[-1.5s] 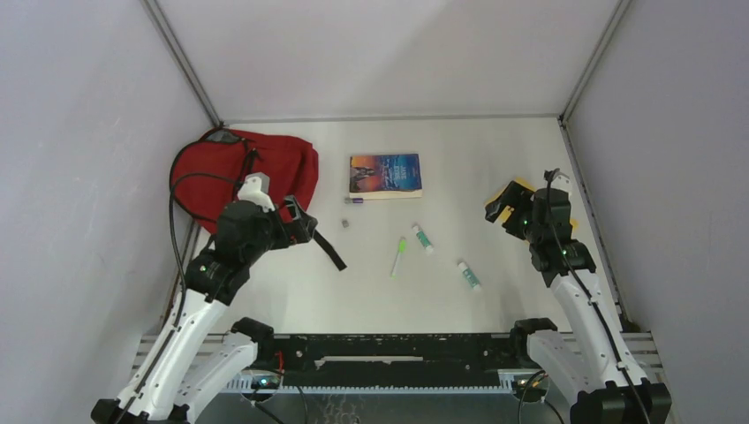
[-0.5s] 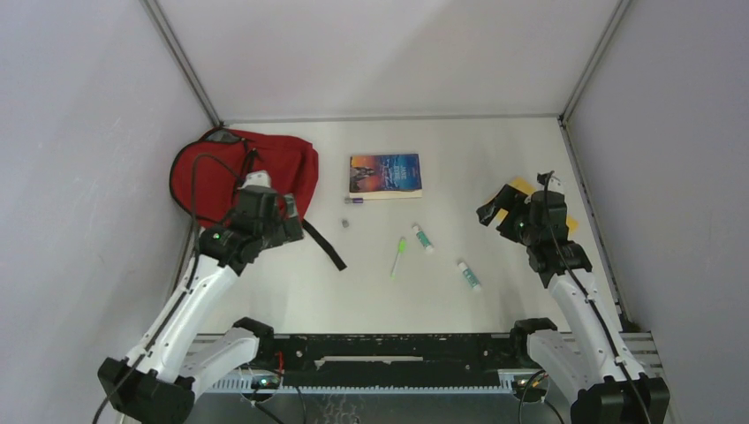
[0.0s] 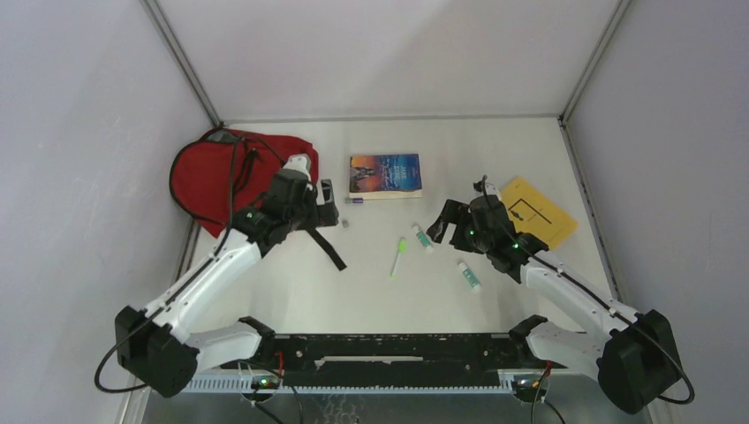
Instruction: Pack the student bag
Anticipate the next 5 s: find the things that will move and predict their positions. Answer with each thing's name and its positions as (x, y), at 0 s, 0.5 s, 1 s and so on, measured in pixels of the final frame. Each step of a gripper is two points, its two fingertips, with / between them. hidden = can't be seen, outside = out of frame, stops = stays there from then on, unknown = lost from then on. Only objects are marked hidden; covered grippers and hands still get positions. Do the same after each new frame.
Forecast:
blue and orange paperback book: (385, 176) (385, 176) (385, 176) (385, 176) (385, 176) (385, 176) (387, 175) (399, 174) (413, 177) stops
robot's left gripper: (303, 215)/(335, 212) (319, 189)/(348, 183) (331, 178)/(357, 172) (332, 184)/(355, 179) (333, 191)/(352, 187) (338, 190)/(356, 187) (351, 190)/(365, 186) (371, 190)/(372, 190) (400, 208)/(400, 208) (392, 204)/(412, 200) (339, 185)/(362, 179)
robot's right gripper: (430, 231)/(458, 238) (437, 229)/(465, 238) (442, 232)/(470, 241) (442, 232)/(471, 241) (442, 233)/(470, 242) (442, 233)/(470, 242) (442, 233)/(471, 242) (442, 232)/(471, 242) (443, 233)/(471, 243) (459, 220)/(483, 237) (444, 222)/(467, 238)

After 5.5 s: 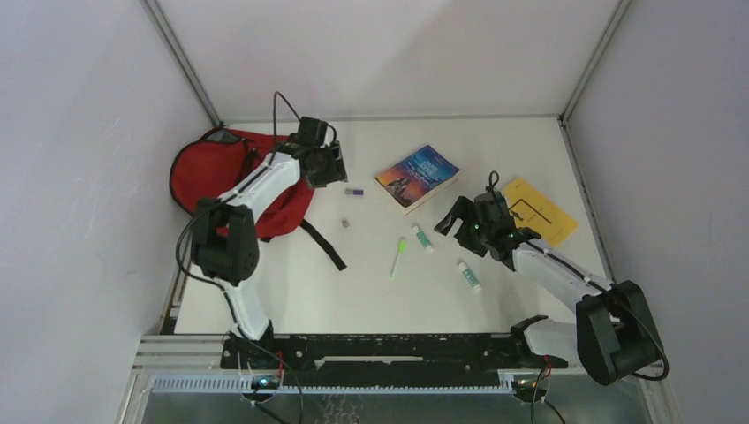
small purple tube: (355, 192) (355, 185) (357, 177) (359, 171) (361, 178) (367, 194) (379, 212) (391, 226) (400, 235) stops
robot's left gripper: (327, 184)/(345, 179) (338, 164)/(357, 156) (351, 150)/(366, 141) (358, 162)/(369, 156) (356, 174)/(367, 170) (359, 190)/(370, 188) (360, 205)/(372, 205) (324, 189)/(339, 185) (265, 213)/(294, 202) (287, 207)/(287, 207) (265, 164)/(265, 164)

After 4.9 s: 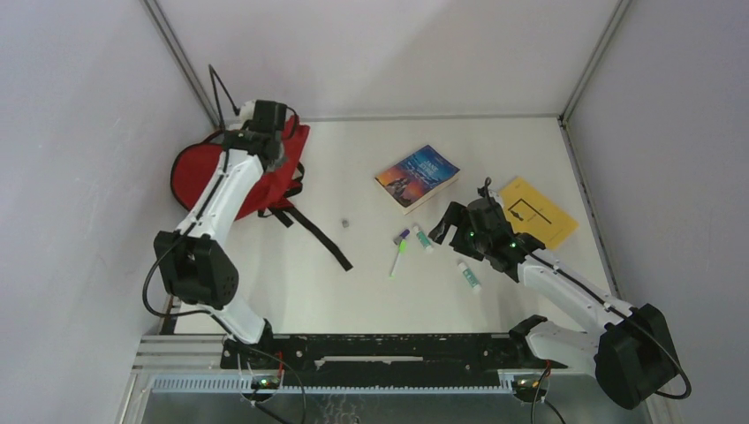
red backpack: (240, 173) (231, 173) (219, 194) (202, 217) (234, 197) (262, 178) (281, 170) (289, 166) (289, 166) (294, 169) (305, 174)
robot's left gripper: (265, 165)/(265, 165) (239, 149)/(239, 149) (179, 142)/(179, 142) (167, 129)/(167, 129) (195, 109)/(195, 109) (267, 113)/(267, 113) (285, 112)/(310, 96) (214, 194)/(240, 173) (238, 217)/(255, 197) (264, 208)/(264, 208) (304, 206)/(304, 206)
robot's right gripper: (431, 235)/(457, 246) (431, 236)/(457, 247) (427, 237)/(453, 247) (422, 240)/(447, 249) (419, 241)/(445, 251) (416, 243)/(442, 251) (414, 245)/(440, 254) (409, 241)/(435, 249) stops

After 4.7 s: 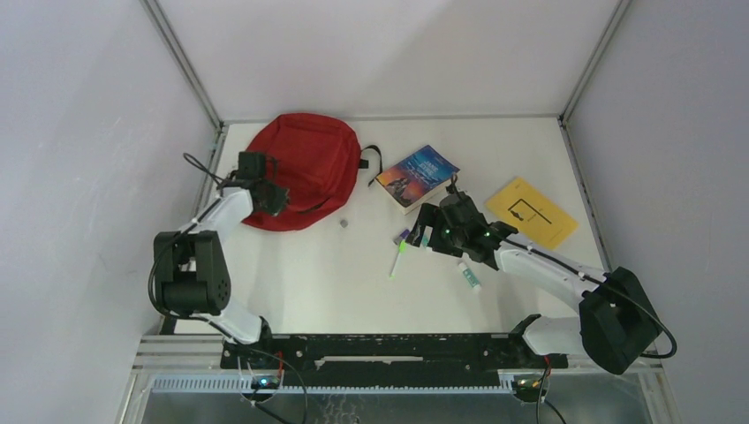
red backpack: (300, 171) (310, 176) (316, 179) (316, 179) (316, 179) (316, 179) (316, 179) (314, 179) stops
blue and orange paperback book: (417, 178) (417, 178) (417, 178) (417, 178) (415, 176) (413, 173) (425, 182) (438, 191) (438, 192) (436, 191) (430, 189)
small gray cap: (343, 223) (365, 231) (386, 241) (393, 246) (389, 243) stops
robot's left gripper: (287, 204)/(287, 204) (323, 213)/(328, 206) (312, 200)/(333, 185) (314, 189)/(342, 181) (317, 183)/(350, 177) (314, 186)/(347, 183) (315, 187)/(348, 185) (354, 173)/(384, 171) (393, 177)/(421, 177) (400, 194)/(426, 192) (405, 197)/(423, 191)
robot's right gripper: (408, 240)/(435, 247) (415, 236)/(442, 244) (433, 220)/(459, 233) (437, 213)/(459, 229) (428, 180)/(443, 200) (435, 179)/(435, 179) (437, 168)/(437, 168) (444, 157)/(464, 169) (456, 183)/(473, 197) (449, 187)/(461, 198) (452, 191)/(452, 191)

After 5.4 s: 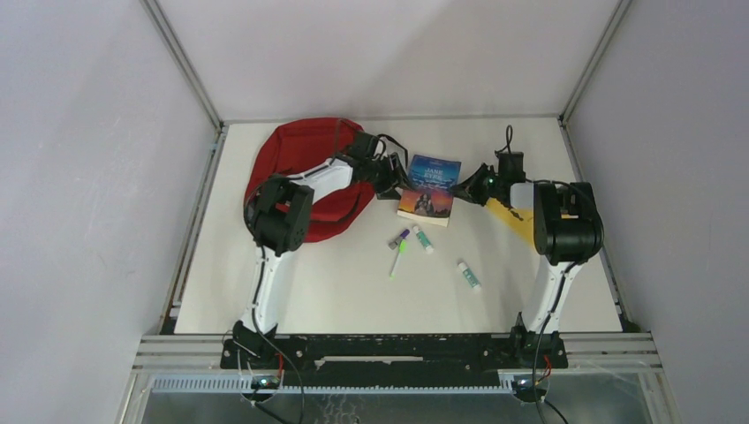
small purple tube: (400, 235) (400, 235) (400, 235) (400, 235) (400, 235) (400, 235) (393, 238) (379, 231) (363, 220) stops
small gray cap: (392, 245) (390, 242) (387, 241) (391, 244) (390, 243) (390, 243) (384, 250) (376, 258) (371, 262) stops
green and white glue stick: (423, 238) (423, 238) (423, 238) (423, 238) (423, 238) (423, 238) (416, 244) (409, 248) stops
robot's left gripper: (404, 197)/(416, 190) (409, 187)/(419, 177) (411, 185)/(423, 171) (416, 187)/(426, 176) (438, 199)/(445, 191) (439, 209)/(450, 197) (422, 228)/(436, 213) (415, 218)/(422, 209) (413, 214)/(419, 208) (410, 187)/(414, 182) (415, 190)/(420, 186)
robot's right gripper: (450, 192)/(450, 192) (454, 187)/(454, 187) (453, 186)/(453, 186) (453, 185)/(453, 185) (452, 178)/(452, 178) (447, 180)/(447, 180) (441, 179)/(441, 179) (439, 177)/(439, 177) (439, 179)/(439, 179) (449, 193)/(466, 211) (440, 212)/(444, 237)

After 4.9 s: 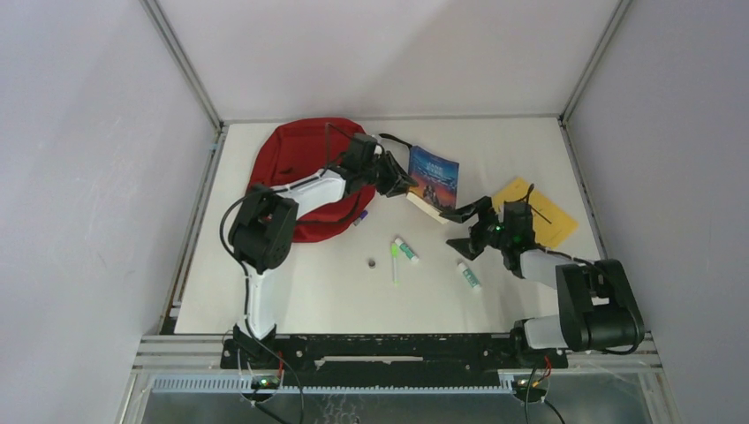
blue and orange paperback book: (433, 184) (441, 191) (429, 187) (424, 185) (429, 190) (434, 191) (431, 192) (426, 185) (424, 172) (423, 164) (421, 160)
robot's left gripper: (413, 189)/(418, 184) (422, 195)/(427, 191) (414, 200)/(419, 195) (413, 205)/(418, 200) (407, 214)/(425, 197) (401, 207)/(419, 189) (401, 201)/(410, 190) (405, 187)/(407, 183) (404, 170)/(405, 165) (403, 163)/(404, 158) (401, 164)/(402, 159)
robot's right gripper: (443, 214)/(448, 239) (439, 202)/(433, 228) (443, 192)/(435, 216) (439, 197)/(437, 207) (445, 203)/(445, 207) (447, 204)/(447, 209) (444, 205)/(444, 210) (455, 190)/(458, 213) (454, 190)/(455, 213) (449, 187)/(445, 213) (437, 178)/(431, 204)

